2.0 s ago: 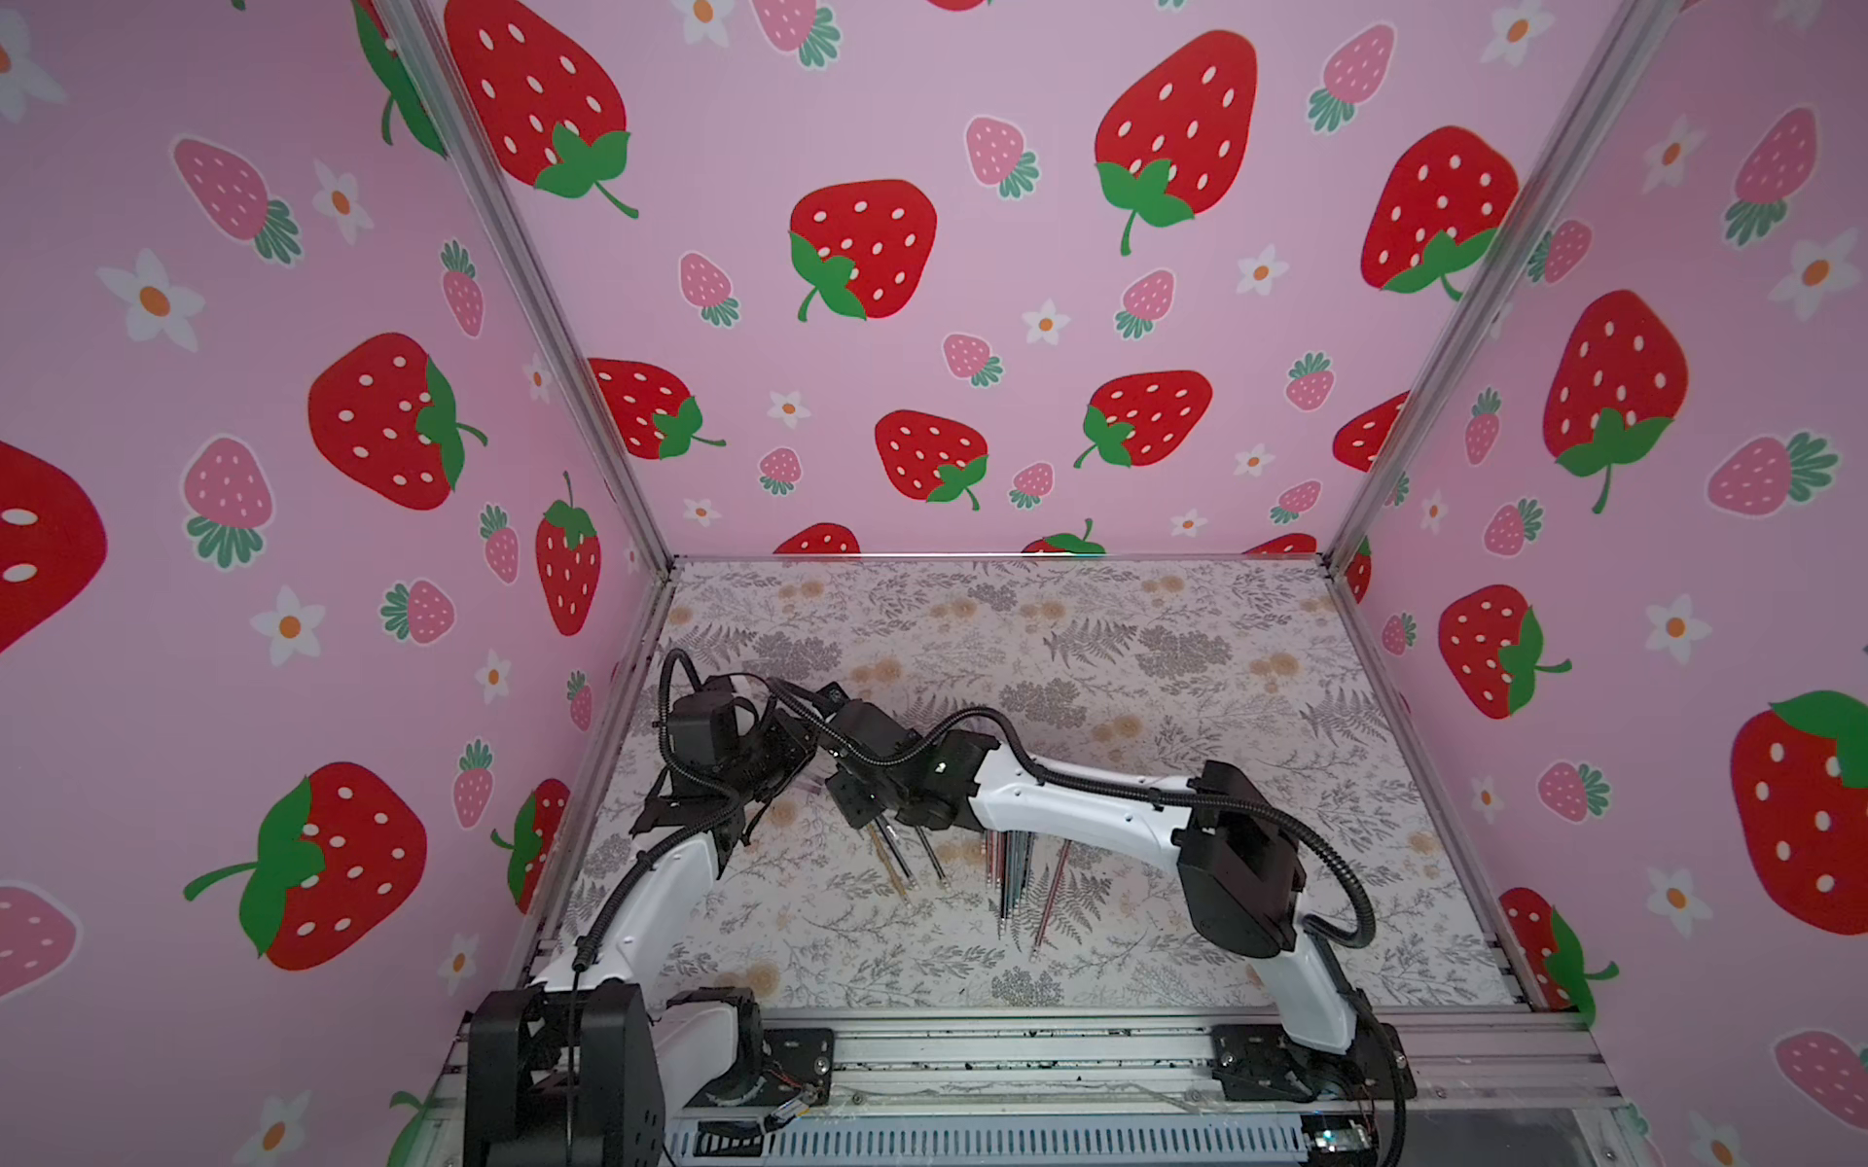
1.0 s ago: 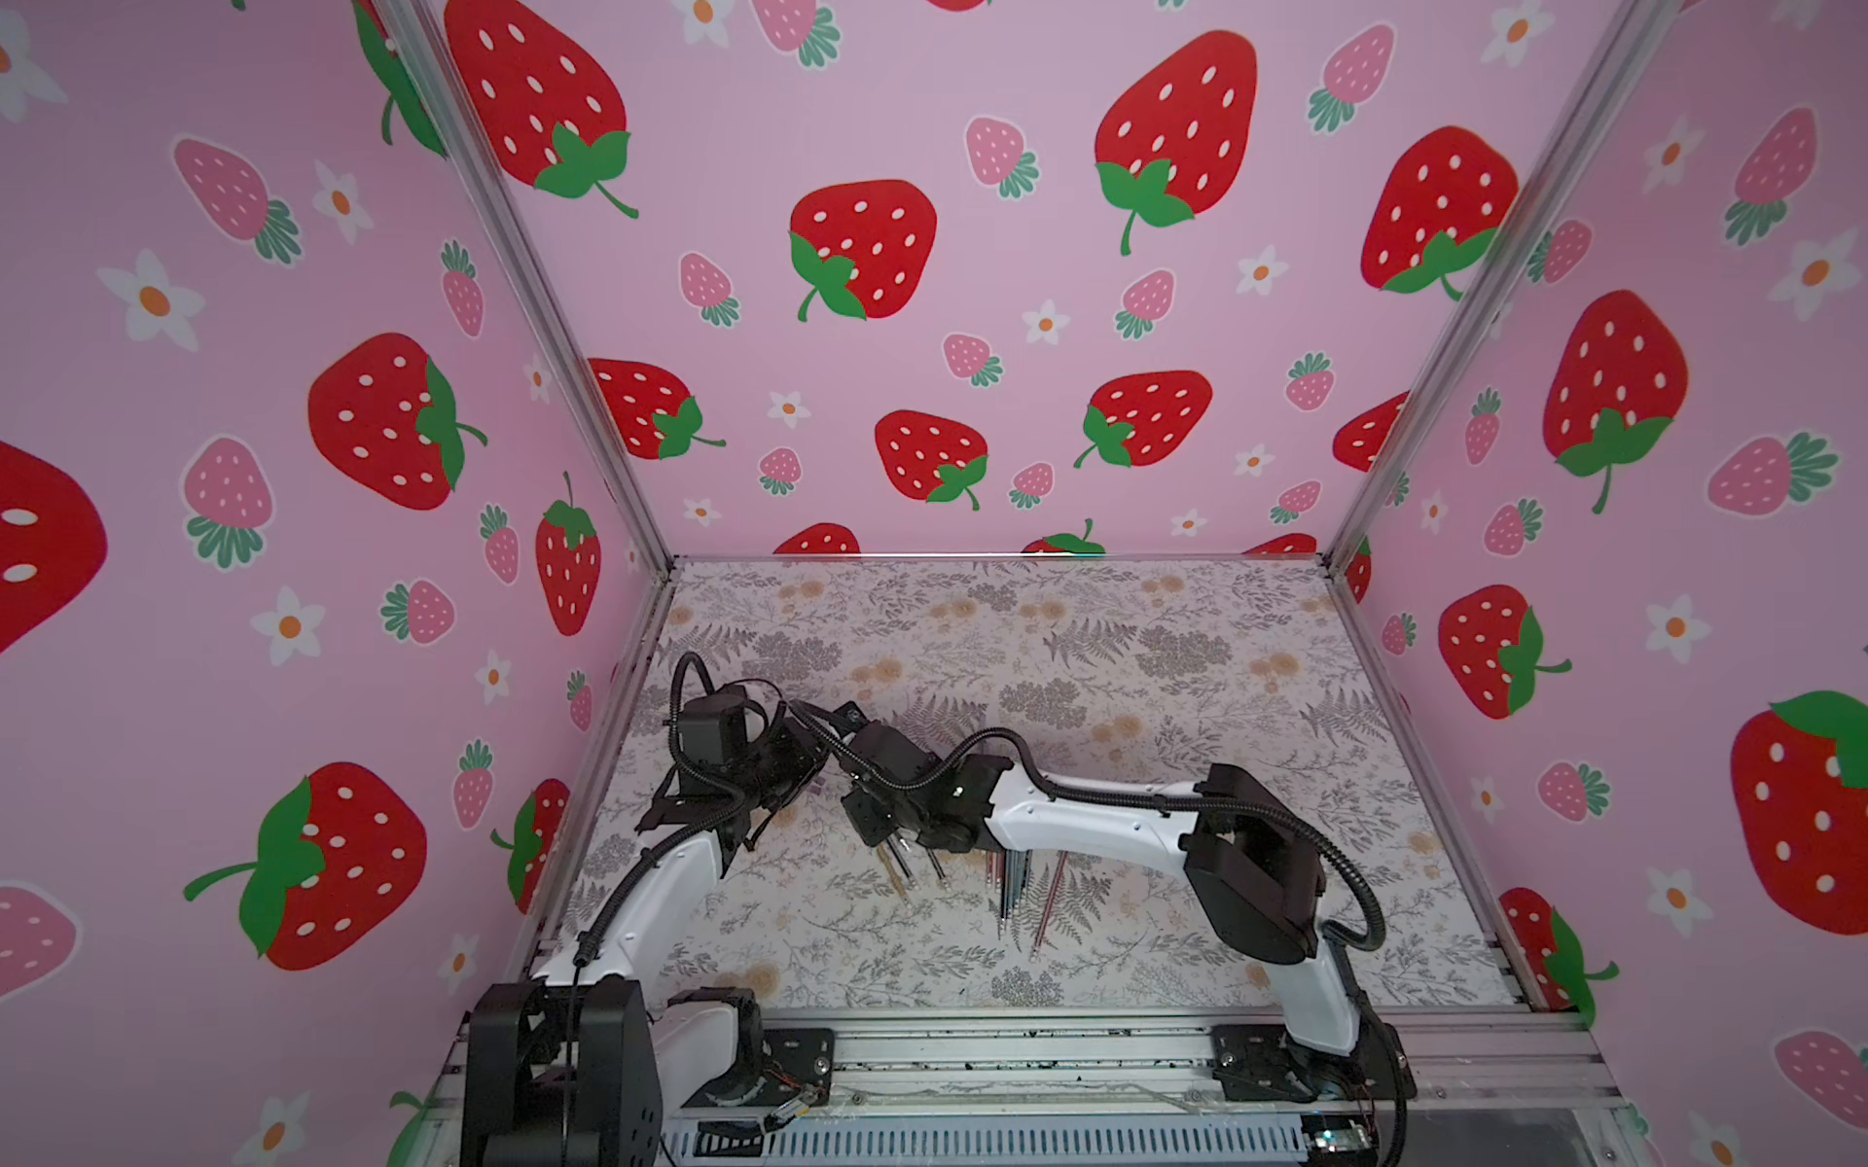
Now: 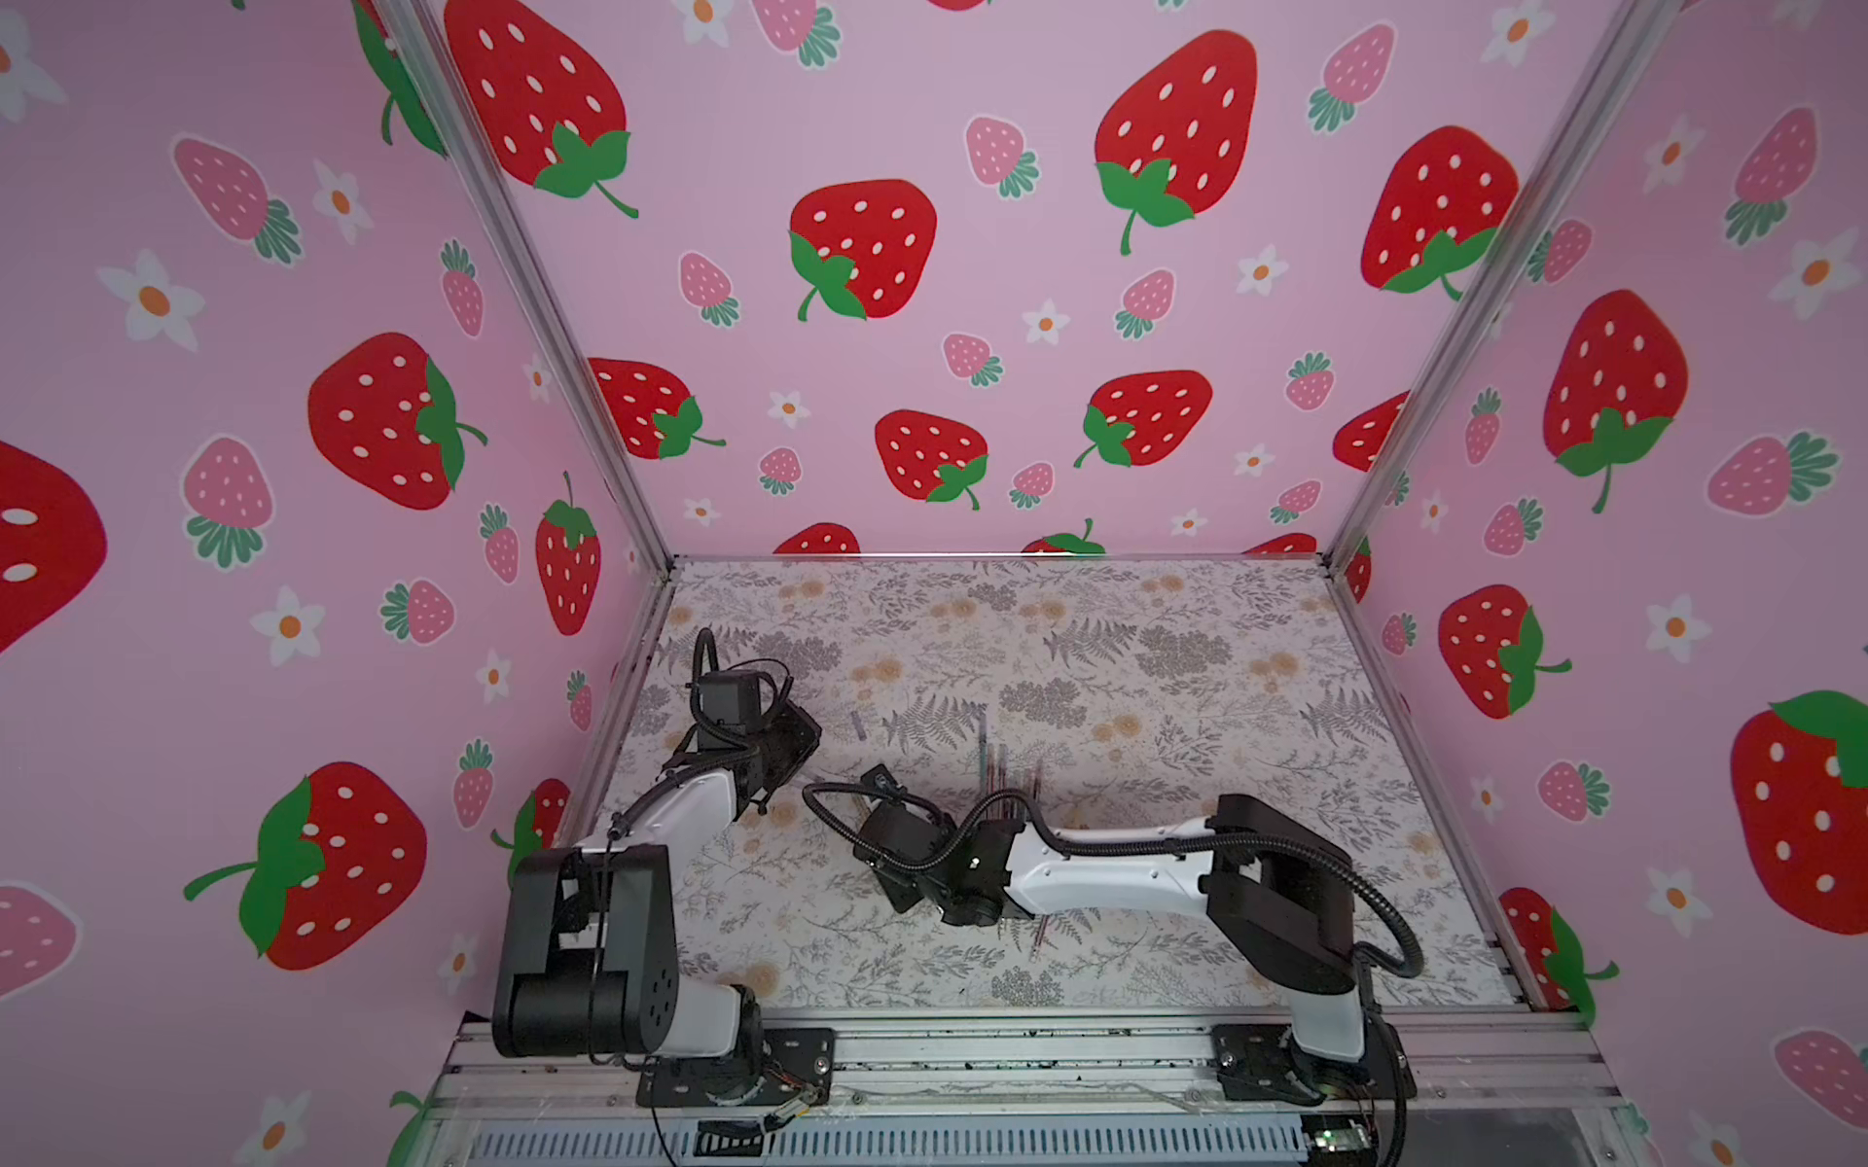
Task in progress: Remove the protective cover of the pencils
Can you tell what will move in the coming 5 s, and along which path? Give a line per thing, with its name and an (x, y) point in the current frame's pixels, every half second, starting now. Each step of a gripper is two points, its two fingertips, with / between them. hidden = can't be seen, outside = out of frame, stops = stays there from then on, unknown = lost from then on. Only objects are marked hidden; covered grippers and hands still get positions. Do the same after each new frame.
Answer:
robot's right gripper: (892, 850)/(897, 847) (907, 851)/(911, 849) (910, 844)/(914, 842) (903, 844)/(914, 838) (908, 818)/(923, 810) (965, 795)/(979, 791) (976, 799)/(990, 795) (971, 799)/(983, 795) stops

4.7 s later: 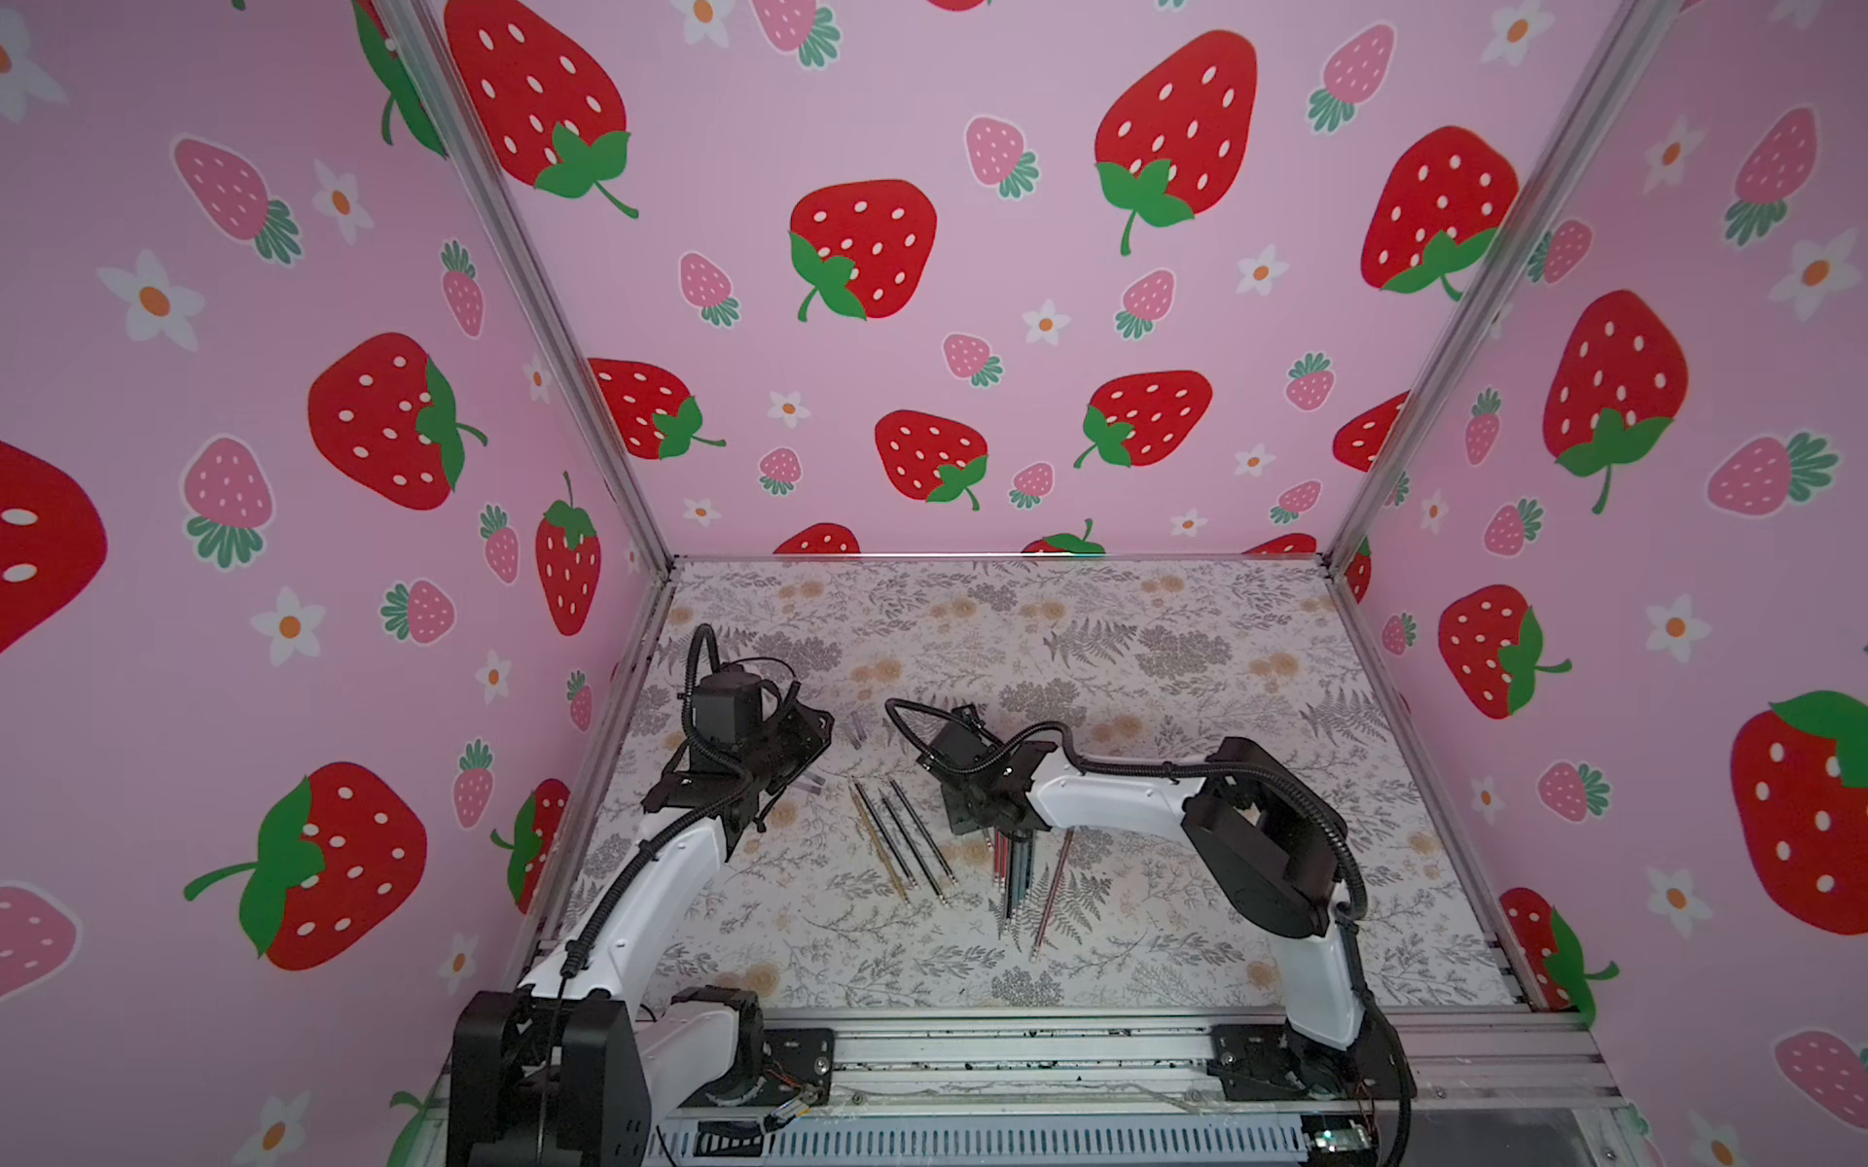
robot's left gripper: (820, 729)/(831, 717) (825, 727)/(838, 714) (821, 728)/(837, 712) (827, 727)/(846, 710) (864, 737)/(884, 721) (891, 741)/(911, 726) (897, 733)/(916, 718) stops
robot's right gripper: (972, 798)/(977, 796) (968, 798)/(976, 796) (970, 798)/(975, 797) (966, 797)/(969, 797) (956, 783)/(958, 782) (950, 800)/(953, 799) (944, 800)/(946, 799) (936, 806)/(939, 804) (934, 806)/(941, 802) (934, 801)/(954, 791) (952, 787)/(980, 771)

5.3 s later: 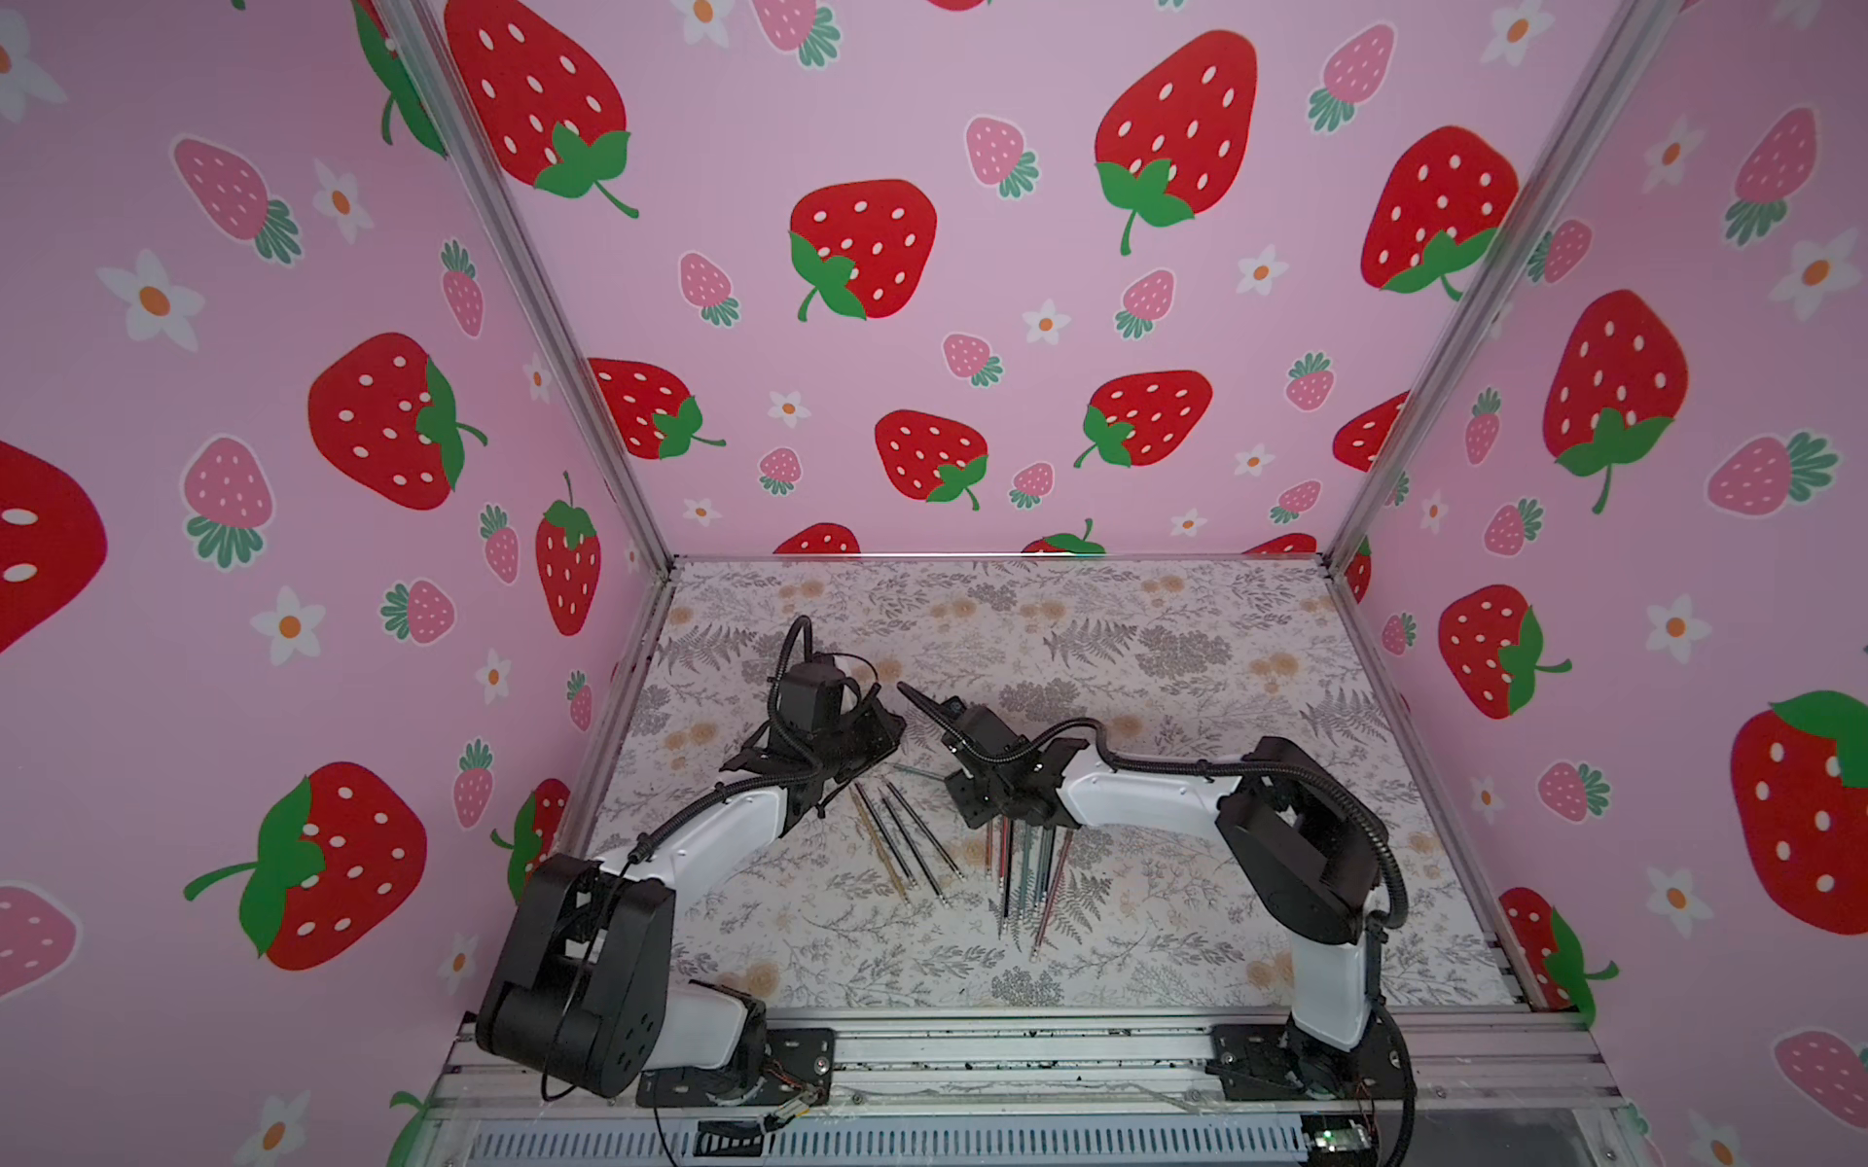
robot's right gripper: (952, 792)/(980, 775) (947, 799)/(971, 783) (954, 793)/(961, 789) (955, 792)/(959, 790) (954, 806)/(957, 805) (941, 823)/(944, 822) (933, 831)/(942, 828) (934, 818)/(950, 811) (958, 801)/(975, 794) (974, 805)/(991, 800) (982, 809)/(999, 804)

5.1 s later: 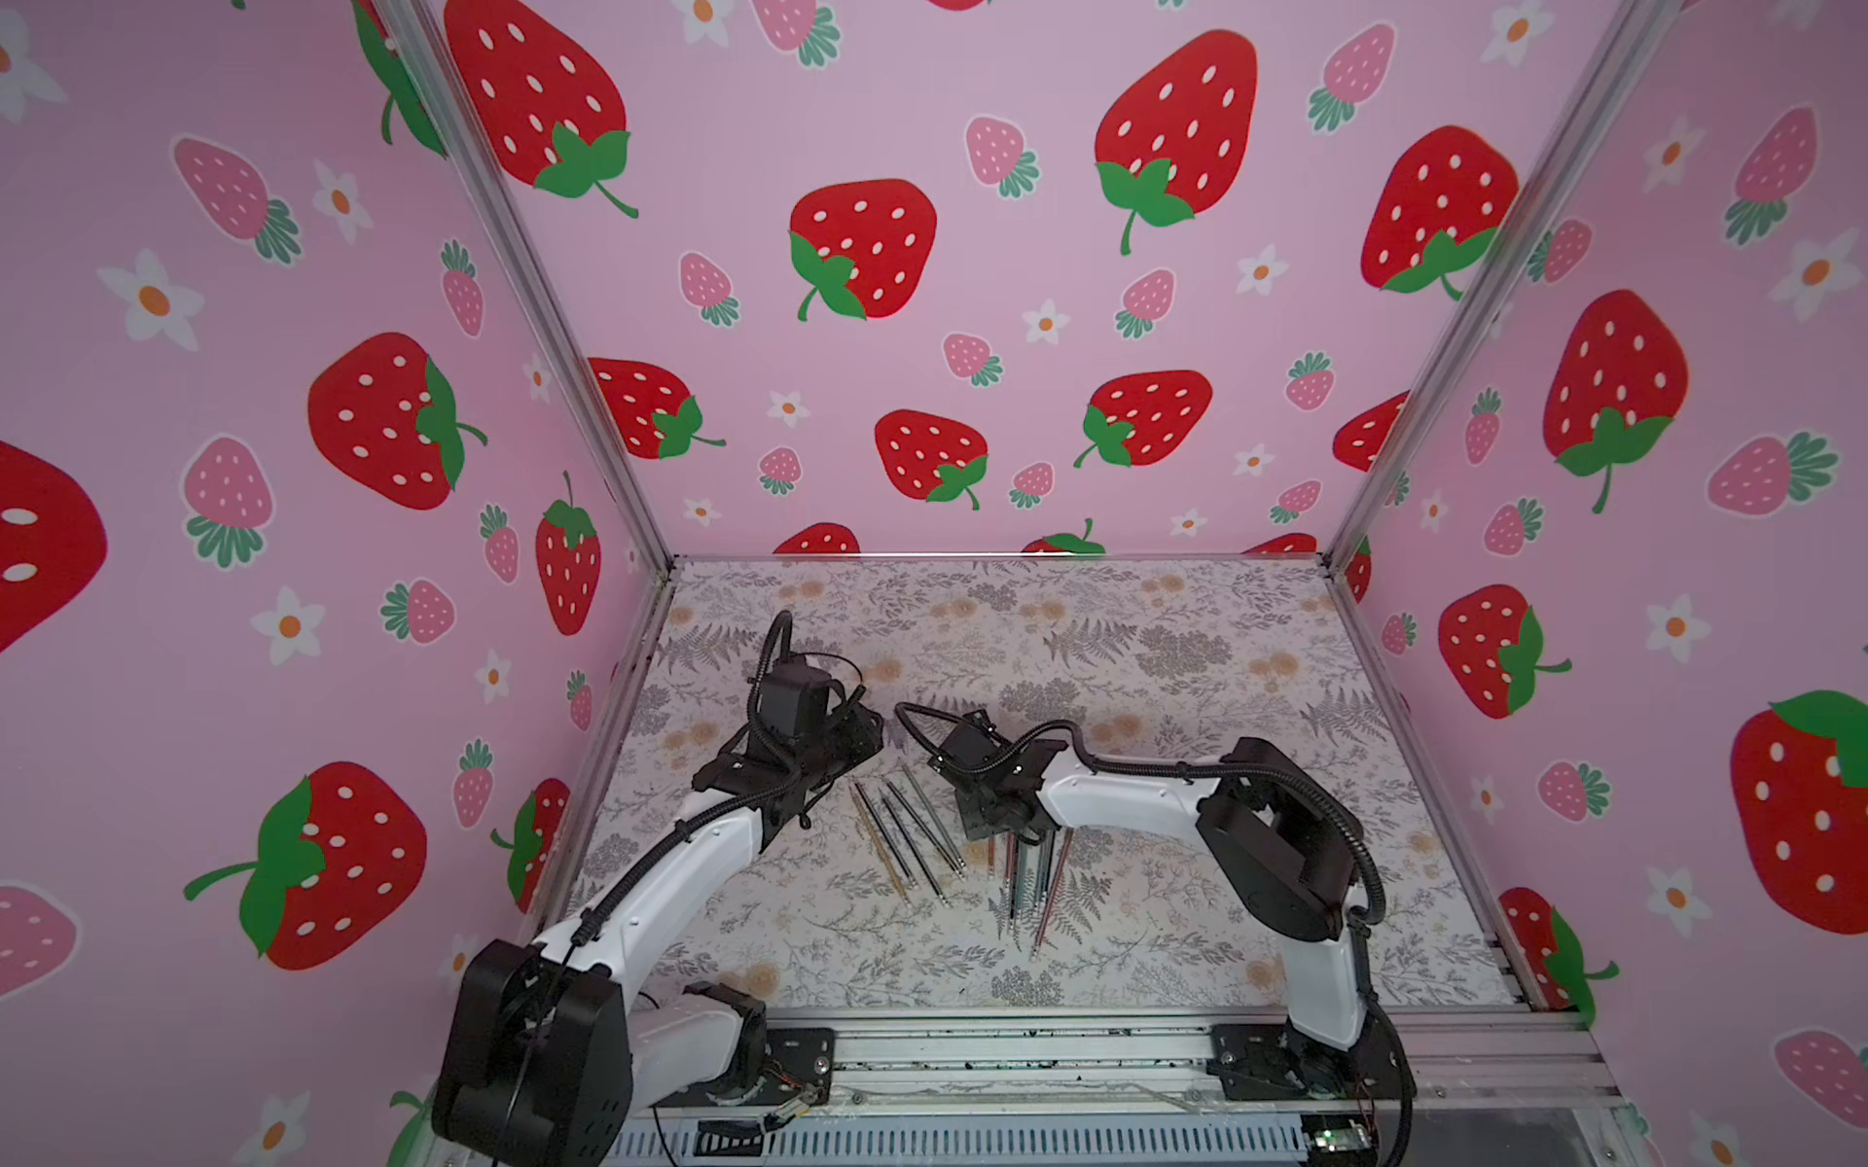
red pencil: (992, 820) (989, 817) (986, 811) (981, 802) (975, 796) (964, 794) (954, 796) (952, 797) (956, 801) stops
robot's left gripper: (860, 733)/(881, 720) (841, 732)/(867, 714) (850, 728)/(874, 712) (872, 741)/(894, 727) (889, 744)/(910, 730) (907, 743)/(928, 730) (917, 738)/(932, 729) (924, 736)/(929, 732) (924, 735)/(929, 731) (920, 735)/(924, 731) (942, 736)/(947, 732)
robot's right gripper: (983, 808)/(999, 803) (983, 802)/(987, 801) (976, 801)/(979, 800) (973, 791)/(976, 791) (970, 789)/(972, 788) (957, 789)/(960, 788) (945, 797)/(948, 796) (938, 801)/(950, 795) (937, 800)/(949, 795) (940, 803)/(943, 801) (966, 803)/(968, 802)

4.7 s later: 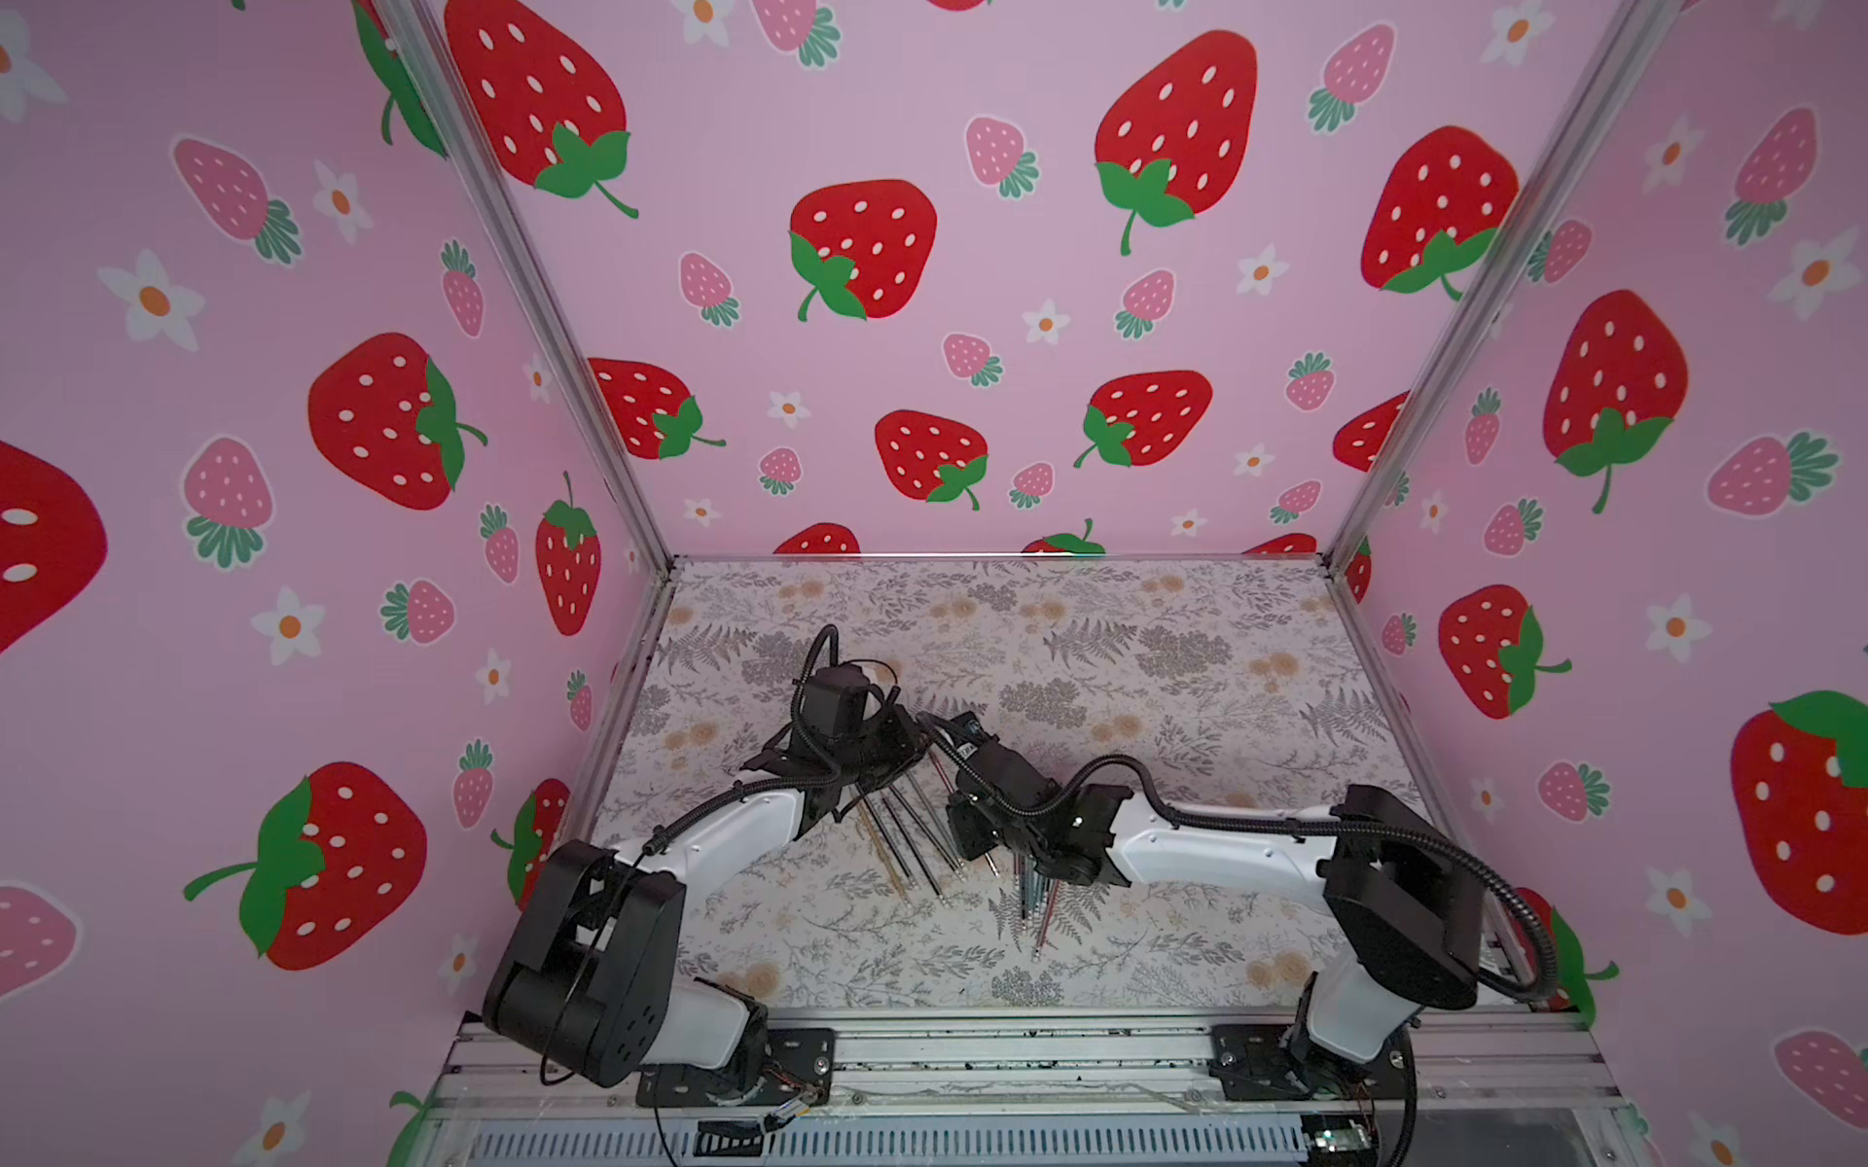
red pencil: (960, 805) (975, 798) (989, 791) (995, 820) (994, 834) (989, 823) (983, 826) (974, 831) stops
robot's left gripper: (927, 737)/(931, 733) (948, 732)/(952, 728) (961, 732)/(966, 728) (915, 697)/(919, 693) (925, 699)/(930, 695) (928, 707)/(933, 704) (926, 705)/(932, 702) (915, 714)/(920, 712) (906, 719)/(926, 709) (895, 702)/(931, 681) (891, 731)/(929, 703)
robot's right gripper: (949, 804)/(952, 803) (972, 799)/(974, 797) (986, 794)/(989, 793) (1001, 831)/(1003, 830) (983, 812)/(985, 811) (998, 822)/(1000, 821) (980, 817)/(982, 816) (971, 820)/(974, 820) (957, 822)/(974, 816) (997, 803)/(1011, 799) (998, 819)/(1009, 816)

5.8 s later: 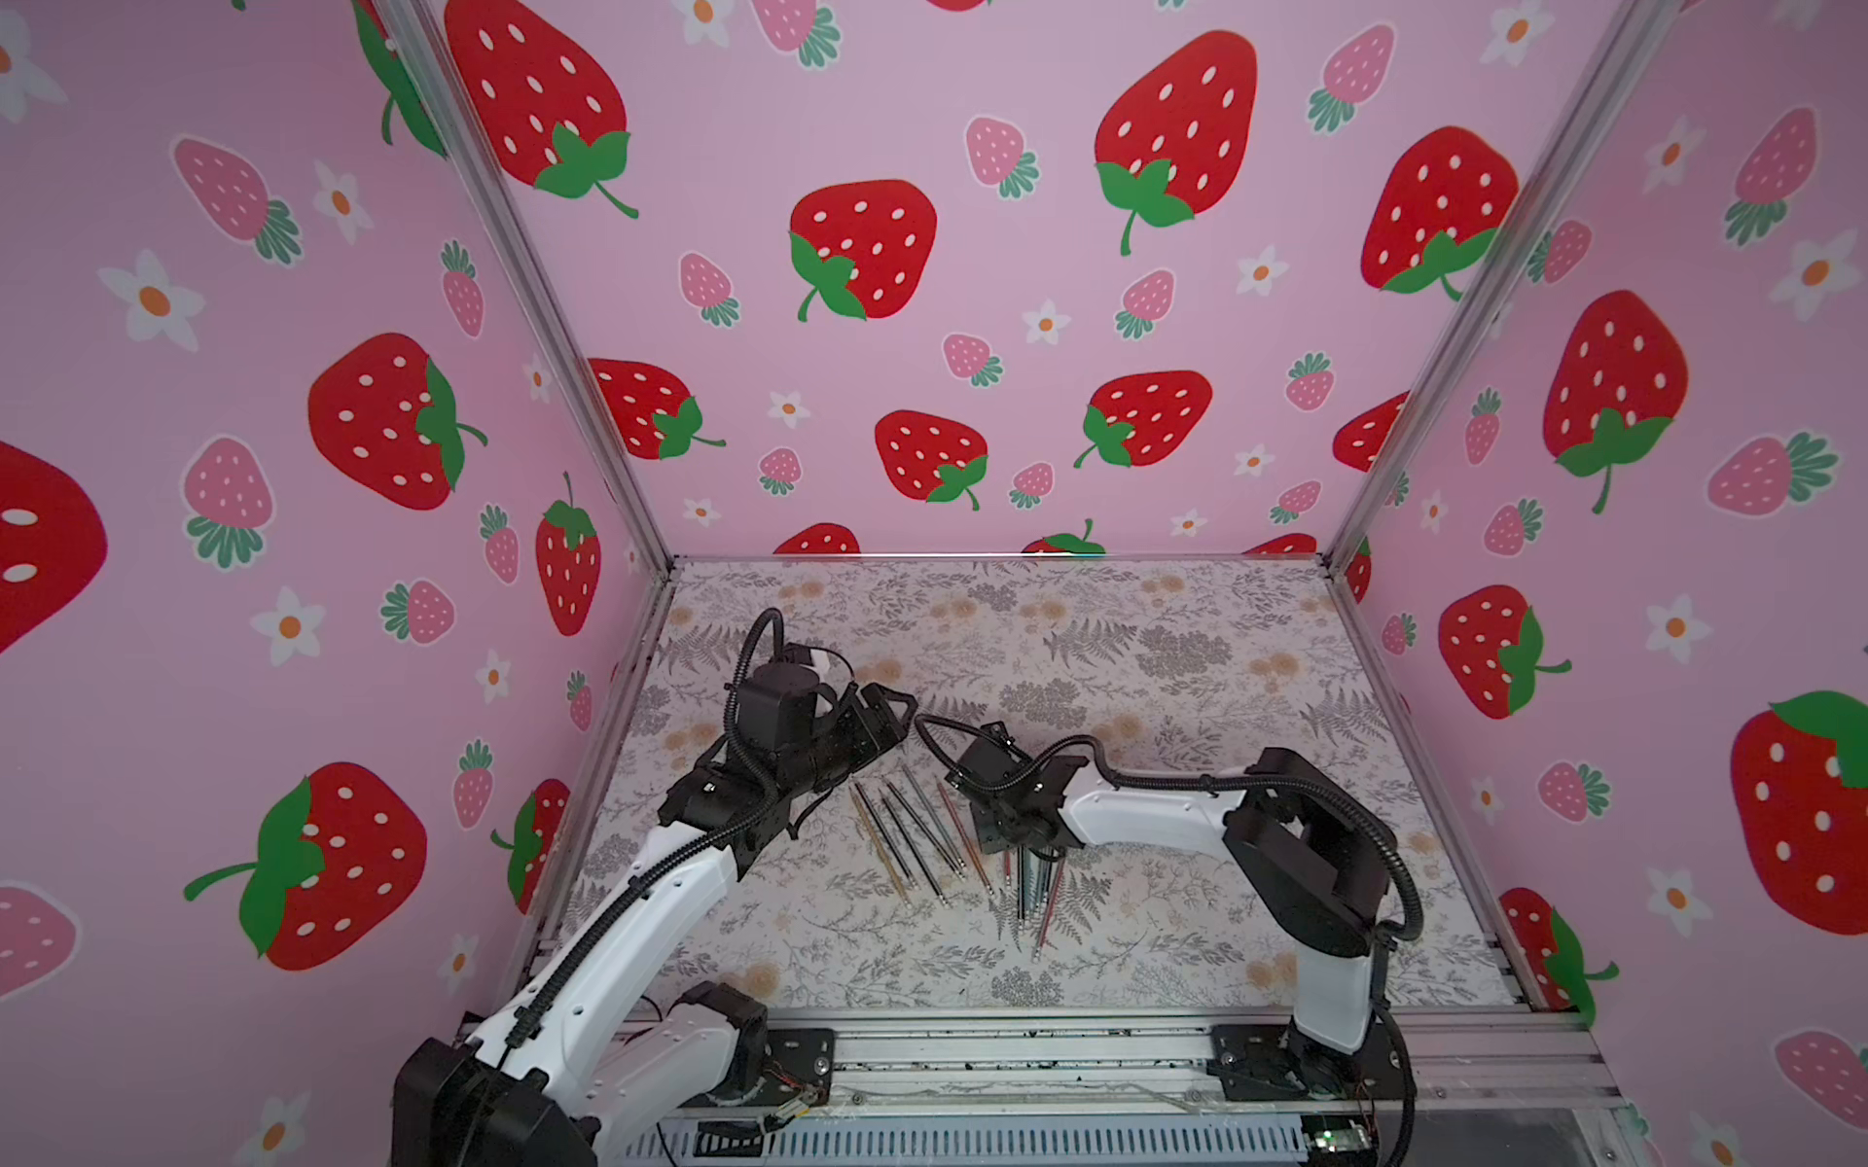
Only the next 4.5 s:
dark red pencil: (1004, 831) (1001, 824) (998, 816) (995, 808) (997, 797) (980, 788) stops
robot's left gripper: (870, 734)/(914, 702) (869, 738)/(913, 705) (862, 740)/(910, 709) (867, 736)/(909, 708) (895, 736)/(930, 711) (934, 727)/(958, 710) (961, 720)/(969, 714) stops
robot's right gripper: (997, 820)/(1008, 817) (991, 815)/(996, 813) (986, 811)/(989, 810) (994, 799)/(997, 798) (995, 790)/(998, 789) (976, 795)/(979, 794) stops

